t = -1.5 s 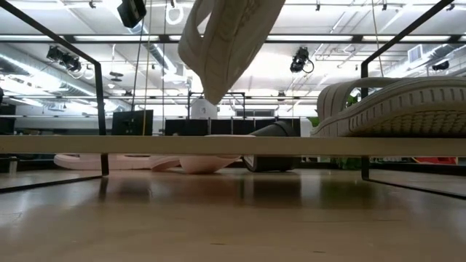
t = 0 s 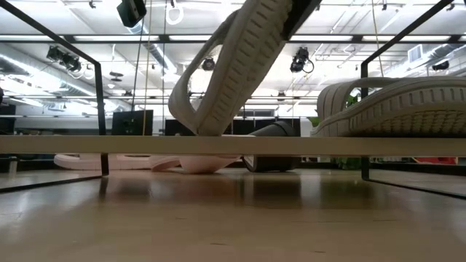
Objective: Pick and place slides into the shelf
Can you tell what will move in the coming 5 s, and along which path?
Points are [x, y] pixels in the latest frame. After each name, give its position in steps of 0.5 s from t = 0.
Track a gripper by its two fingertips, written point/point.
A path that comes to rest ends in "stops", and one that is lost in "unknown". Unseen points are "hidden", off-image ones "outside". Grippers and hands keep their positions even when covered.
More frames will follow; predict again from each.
white slide sandal: [230, 62] [245, 74] [260, 85] [272, 95] stops
robot's right gripper: [268, 35]/[289, 42] [280, 22]/[319, 34] [282, 20]/[359, 39] outside outside outside/[270, 24] [259, 27]/[260, 57] [245, 34]/[247, 67] [241, 42]/[244, 80] [247, 40]/[249, 80] [256, 32]/[256, 76]

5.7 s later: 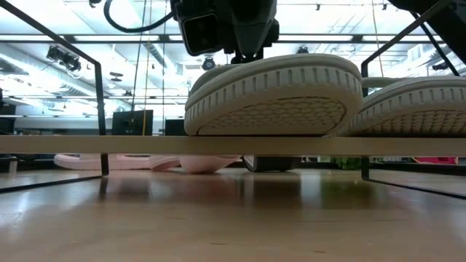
white slide sandal: [272, 97] [274, 97] [282, 100] [288, 104] [283, 104] [284, 103] [286, 102] [283, 102] [280, 102] stops
robot's right gripper: [249, 55]/[251, 94] [262, 73]/[264, 99] [271, 78]/[271, 82] [270, 86]/[270, 88] [274, 86]/[274, 88] [276, 79]/[276, 80] [277, 71]/[277, 74] [279, 70]/[279, 78] [277, 75]/[278, 90] [290, 79]/[290, 94] [296, 84]/[295, 94]

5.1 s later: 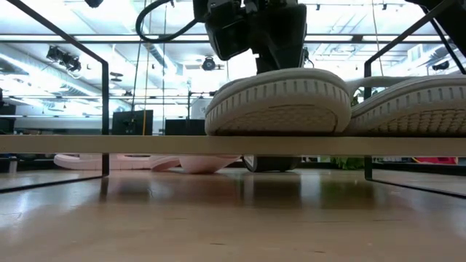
robot's left gripper: outside outside outside [171, 29]/[171, 27] [188, 43]/[188, 41] [191, 40]/[192, 39] [177, 71]/[178, 69] [132, 107]/[132, 107] [111, 116]/[112, 115] [110, 115]/[112, 115] [99, 131]/[116, 129]
robot's right gripper: [297, 81]/[297, 92] [294, 53]/[294, 72] [285, 21]/[287, 34] [285, 18]/[291, 26] [294, 34]/[300, 40] [295, 43]/[299, 47] [287, 41]/[290, 45] [281, 39]/[285, 43] [278, 38]/[284, 43] [279, 38]/[283, 43] [281, 44]/[285, 48]

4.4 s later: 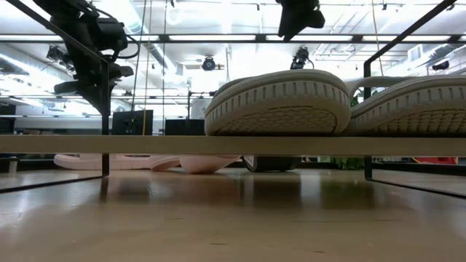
pink slide sandal: [113, 157] [113, 157] [113, 157] [119, 157] [125, 156] [129, 155] [133, 137] [139, 92] [144, 48] [155, 19] [172, 11]
robot's left gripper: [110, 115]/[112, 115] [104, 126]/[115, 123] [89, 138]/[118, 136] [84, 147]/[112, 143] [104, 152]/[127, 143] [111, 162]/[128, 153] [134, 136]/[134, 135] [140, 100]/[141, 100] [142, 41]/[142, 40] outside outside
robot's right gripper: [279, 38]/[283, 43] [280, 41]/[284, 45] [286, 60]/[289, 64] [285, 60]/[288, 65] [285, 59]/[288, 65] [282, 58]/[286, 64] [281, 58]/[285, 63] [278, 57]/[282, 62] [276, 57]/[279, 62] [277, 59]/[279, 62] [291, 54]/[291, 56]

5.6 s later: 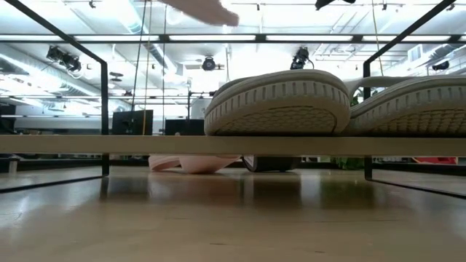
pink slide sandal: [193, 2] hidden hidden hidden hidden hidden hidden hidden hidden [259, 6] [254, 2]
robot's right gripper: [314, 8]/[314, 9] [329, 6]/[329, 6] outside outside outside outside outside outside outside [288, 4]/[287, 9] [257, 6]/[255, 11]

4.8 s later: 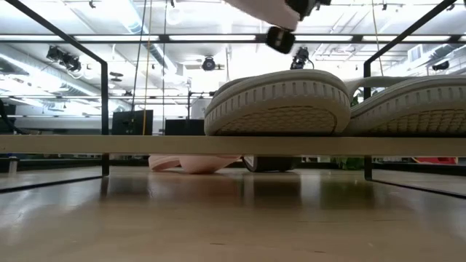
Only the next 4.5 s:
pink slide sandal: [261, 4] [233, 1] [189, 2] [149, 17] [111, 56] [88, 45] [83, 62] [82, 70] [81, 75] [79, 79]
robot's right gripper: [271, 13]/[270, 18] [233, 4]/[230, 9] [204, 3]/[203, 8] [197, 26]/[197, 30] [186, 51]/[185, 55] [172, 50]/[170, 54] [160, 63]/[158, 66] [159, 67]/[157, 70] [158, 70]/[156, 73] [155, 81]/[152, 84]

